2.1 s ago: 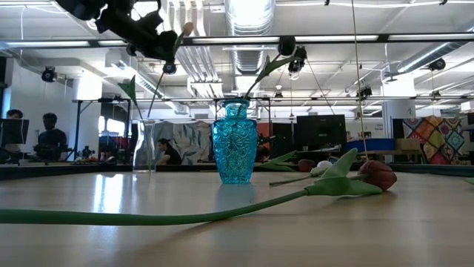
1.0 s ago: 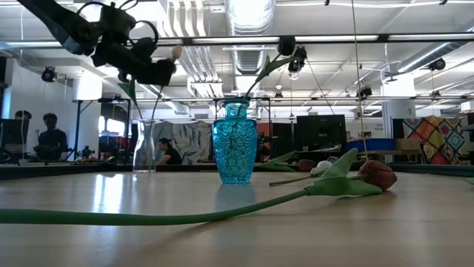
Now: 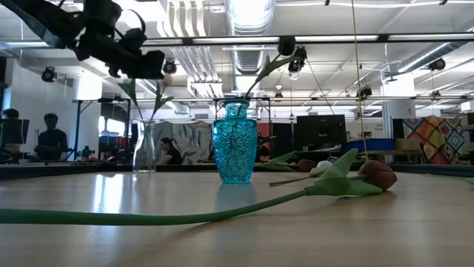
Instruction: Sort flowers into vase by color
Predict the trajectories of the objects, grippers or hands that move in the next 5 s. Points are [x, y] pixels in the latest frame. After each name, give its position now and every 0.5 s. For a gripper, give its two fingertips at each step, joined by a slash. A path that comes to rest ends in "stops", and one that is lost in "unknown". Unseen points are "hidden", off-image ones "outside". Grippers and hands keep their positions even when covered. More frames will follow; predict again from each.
robot's left gripper: [159, 77]/[164, 77] [163, 56]/[166, 55] [202, 60]/[202, 60] [226, 111]/[226, 111] [220, 145]/[220, 145] [221, 159]/[222, 160] [216, 168]/[216, 169] [211, 170]/[212, 172] [207, 174]/[207, 174] [206, 162]/[206, 162] [204, 168]/[203, 168]
robot's right gripper: outside outside [329, 3]/[329, 3] [333, 20]/[333, 20] stops

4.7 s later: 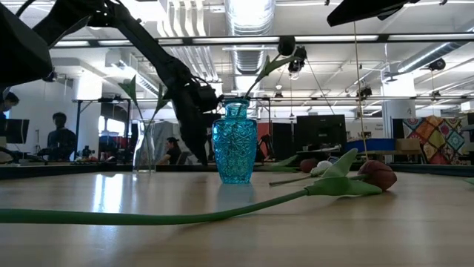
robot's left gripper: [206, 165]/[205, 165] [202, 170]/[202, 171] [197, 173]/[197, 173] [196, 166]/[196, 166] [217, 114]/[217, 114] [218, 92]/[218, 92] [229, 142]/[229, 142] [224, 168]/[224, 169] [217, 175]/[217, 176] [209, 171]/[209, 170] [205, 176]/[204, 176]

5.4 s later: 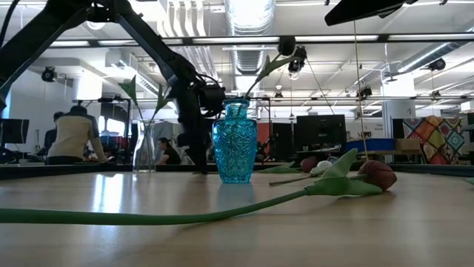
dark red tulip: [265, 167] [273, 151] [264, 76] [249, 13] [215, 1] [226, 0] [245, 0] [252, 0] [255, 0] [237, 18] [228, 43]
robot's left gripper: [200, 179]/[200, 179] [208, 141]/[208, 141] [220, 84]/[220, 84] [217, 52]/[217, 52] [201, 36]/[201, 36] [216, 24]/[216, 24] [242, 24]/[242, 24] [243, 29]/[243, 29] [225, 56]/[224, 54] [185, 58]/[184, 55] [181, 59]/[179, 56]
robot's right gripper: [328, 22]/[328, 22] [330, 30]/[330, 30] [329, 34]/[329, 34] [300, 37]/[300, 37] [263, 6]/[263, 7] outside outside outside outside [240, 34]/[240, 34] [229, 53]/[229, 53]

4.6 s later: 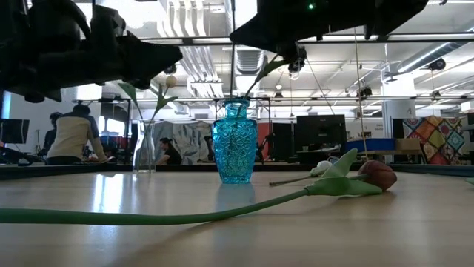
dark red tulip: [233, 22] [227, 48] [231, 90] stops
black tulip: [254, 93] [254, 93] [254, 93] [254, 93] [254, 94] [254, 94] [253, 94] [247, 98] [250, 73] [227, 65] [245, 67]
white tulip: [308, 174] [308, 174] [308, 174] [308, 174] [308, 174] [308, 174] [308, 174] [310, 175] [330, 130] [363, 82] [357, 41]
robot's left gripper: [182, 55]/[181, 52] [181, 58]/[179, 55] [181, 59]/[180, 56] [180, 60]/[179, 57] [180, 60]/[179, 57] [172, 71]/[170, 68] [171, 71]/[170, 68] [171, 73]/[170, 70] [172, 70]/[170, 67] [176, 57]/[174, 53] [173, 54]/[170, 50]
robot's right gripper: [235, 37]/[236, 37] [230, 57]/[231, 57] [234, 58]/[243, 64] [257, 27]/[262, 34] [318, 73]/[320, 74] [334, 127]/[336, 127] [319, 152]/[326, 154] [312, 169]/[319, 170] [310, 113]/[310, 113] [324, 56]/[325, 56] outside

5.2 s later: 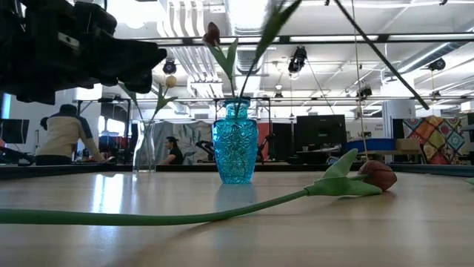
black tulip: [252, 68] [238, 67] [251, 72] [261, 76] [260, 74] [255, 72] stops
white tulip: [354, 25] [396, 0] [354, 16] [320, 25] [311, 9] [283, 3] [276, 2] [273, 8] [259, 17] [231, 21] [195, 26]
robot's left gripper: [165, 52]/[159, 49] [179, 29]/[173, 25] [185, 31]/[179, 27] [187, 34]/[181, 30] outside outside outside outside outside outside outside

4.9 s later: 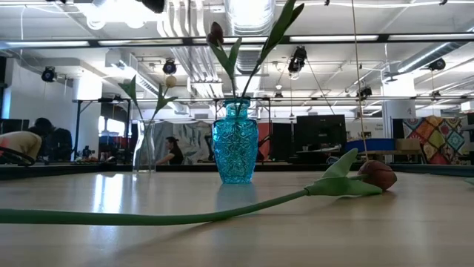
white tulip: [201, 24] [167, 34] [154, 46] [156, 59] [157, 74] [156, 110] stops
robot's left gripper: outside [169, 12]/[169, 12] [160, 49]/[160, 49] [162, 46]/[162, 46] [164, 65]/[164, 65] [160, 78]/[164, 79] [153, 71]/[158, 72] [156, 58]/[158, 58] [160, 58]/[162, 56] [161, 60]/[163, 59] [160, 62]/[162, 60]

